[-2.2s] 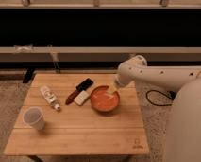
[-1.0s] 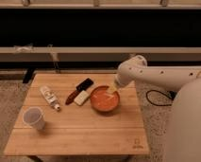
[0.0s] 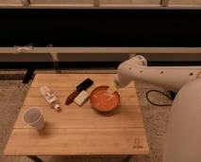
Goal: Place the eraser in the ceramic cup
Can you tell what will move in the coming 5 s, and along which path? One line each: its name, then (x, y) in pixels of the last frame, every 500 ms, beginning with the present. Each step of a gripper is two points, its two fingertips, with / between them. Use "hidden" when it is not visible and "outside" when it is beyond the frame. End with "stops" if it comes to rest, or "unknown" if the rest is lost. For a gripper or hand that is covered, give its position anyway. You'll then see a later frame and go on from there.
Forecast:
robot's right gripper: (108, 92)/(122, 80) (108, 92)/(122, 80) (108, 92)/(122, 80) (105, 94)/(117, 80) (89, 97)/(93, 78) (83, 102)/(83, 83) (82, 105)/(82, 87) (79, 106)/(79, 89) (79, 107)/(79, 90) (79, 103)/(79, 96) (81, 99)/(81, 98)

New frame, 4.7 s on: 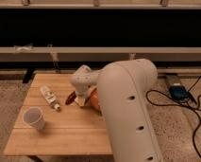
white eraser: (82, 99) (83, 98) (80, 97) (78, 95) (69, 104) (62, 111) (61, 110) (56, 105) (44, 107) (30, 112) (25, 115)
robot's right gripper: (80, 101)/(80, 97) (81, 100)/(81, 99) (81, 98)/(81, 97) (78, 98)/(78, 97) (70, 108)/(70, 107) (64, 113)/(64, 111) (63, 113)/(63, 112) (58, 108)/(58, 106) (47, 109)/(47, 108) (32, 115)/(32, 113) (26, 119)/(26, 118)

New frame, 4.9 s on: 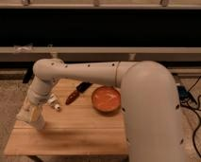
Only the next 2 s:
white eraser: (25, 115) (24, 117) (25, 117) (27, 118) (33, 120)
robot's right gripper: (27, 118)/(26, 117) (26, 124)/(23, 118) (31, 129)/(21, 112) (33, 129)/(23, 111) (34, 128)/(24, 110)

